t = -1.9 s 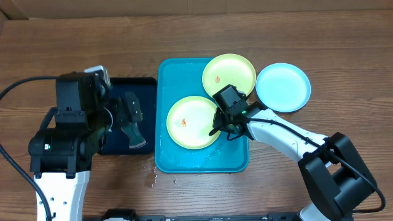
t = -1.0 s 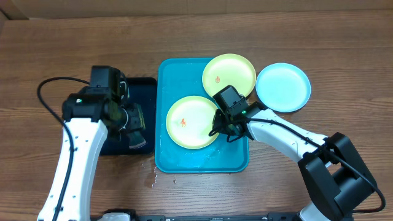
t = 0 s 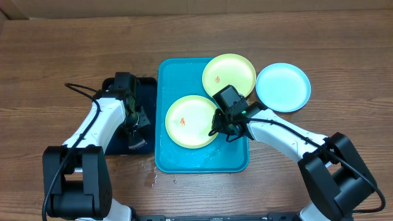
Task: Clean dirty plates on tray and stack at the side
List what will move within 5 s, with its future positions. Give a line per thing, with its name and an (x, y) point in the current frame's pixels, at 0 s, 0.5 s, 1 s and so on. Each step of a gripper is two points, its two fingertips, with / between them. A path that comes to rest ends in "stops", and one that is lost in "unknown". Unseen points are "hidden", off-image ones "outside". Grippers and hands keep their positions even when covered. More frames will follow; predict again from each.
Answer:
green sponge: (134, 134) (134, 134) (136, 133) (136, 124) (134, 114) (133, 116) (134, 115) (136, 112) (137, 111) stops
robot's left gripper: (131, 132)/(140, 128) (127, 128)/(139, 123) (130, 135)/(137, 132) (133, 125)/(134, 125) (131, 110)/(131, 110) (131, 115)/(131, 115) (133, 110)/(133, 110) (136, 108)/(137, 108) (132, 107)/(141, 107) (139, 111)/(139, 111) (132, 106)/(133, 106)

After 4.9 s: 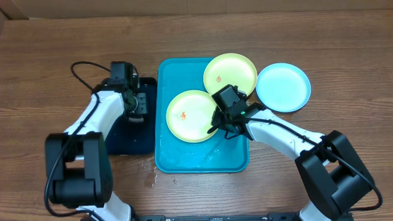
green sponge: (136, 110) (135, 103) (134, 96) (157, 91) (181, 97) (185, 104) (184, 107) (182, 109) (186, 113) (198, 107) (185, 114)
robot's left gripper: (135, 108)/(135, 108) (134, 105)/(134, 105) (134, 101)/(134, 101) (154, 86)/(154, 86) (182, 96)/(182, 96) (182, 102)/(182, 102) (181, 105)/(182, 105) (180, 108)/(180, 108) (180, 112)/(180, 112) (197, 106)/(197, 106) (174, 110)/(174, 110)

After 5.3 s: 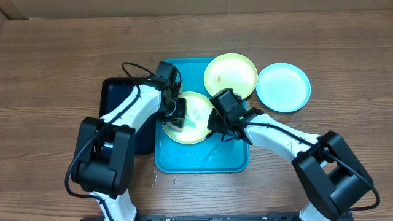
green sponge: (177, 118) (196, 113) (182, 113) (187, 114) (184, 106) (191, 115) (188, 111) (184, 104) (189, 105) (148, 104) (139, 124)
robot's left gripper: (179, 118)/(179, 118) (196, 112)/(197, 112) (180, 112)/(180, 112) (193, 118)/(193, 118) (178, 107)/(178, 107) (183, 117)/(183, 117) (193, 104)/(193, 104) (181, 112)/(181, 112) (191, 113)/(191, 113) (142, 97)/(142, 97) (134, 123)/(134, 123)

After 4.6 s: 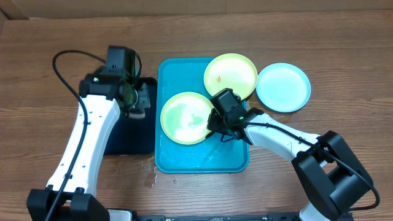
yellow-green plate: (187, 118) (187, 118) (187, 118) (187, 114) (186, 109) (178, 103) (141, 96) (123, 88) (107, 69) (108, 63) (108, 56)
green sponge: (138, 104) (139, 129) stops
robot's left gripper: (136, 103)/(136, 103) (134, 127)/(134, 127) (127, 129)/(144, 125) (127, 97)/(147, 93) (107, 101)/(141, 95) (93, 117)/(131, 108) (96, 115)/(134, 107) (104, 115)/(140, 107) (89, 118)/(129, 110) (76, 121)/(118, 111) (76, 122)/(117, 111)
robot's right gripper: (214, 124)/(214, 124) (214, 125)/(214, 125) (212, 124)/(216, 125) (212, 122)/(218, 124) (217, 126)/(217, 126) (208, 103)/(208, 103) (173, 98)/(173, 98) (156, 89)/(156, 89) (144, 64)/(145, 64) (140, 53)/(140, 53) (141, 50)/(141, 50)

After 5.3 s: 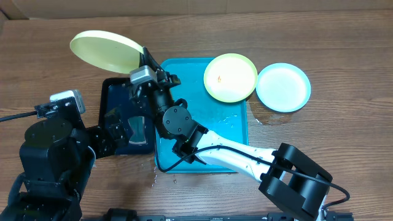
yellow-green plate: (108, 52) (124, 60) (141, 67) (257, 51) (296, 76) (288, 88) (286, 87) stops
robot's right gripper: (146, 49)/(146, 49) (158, 66)/(158, 66) (184, 60)/(184, 60) (293, 66)/(293, 66) (320, 94)/(320, 94) (313, 104)/(314, 104) (307, 99)/(313, 105) (293, 85)/(302, 92) (256, 73)/(269, 75) (253, 81)/(265, 83) (255, 83)/(255, 83)

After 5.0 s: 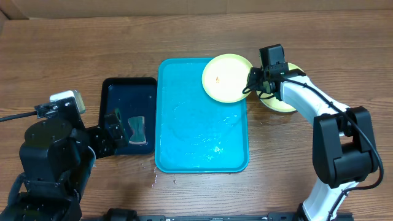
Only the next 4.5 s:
yellow-green plate: (228, 78) (203, 96) (196, 103) stops
green sponge: (137, 130) (137, 130) (137, 130) (137, 130) (137, 130) (137, 130) (137, 130) (139, 131) (133, 121) (128, 118)
robot's left gripper: (75, 122)/(117, 111) (75, 122)/(117, 111) (75, 118)/(117, 108) (106, 124)/(110, 122) (119, 124)/(129, 120) (128, 127)/(137, 123) (132, 130)/(139, 128) (140, 131)/(140, 131) (125, 114)/(125, 114) (121, 117)/(131, 115)
robot's right gripper: (255, 83)/(255, 83) (231, 97)/(231, 97) (220, 106)/(228, 107) (221, 107)/(228, 108) (223, 108)/(231, 110) stops

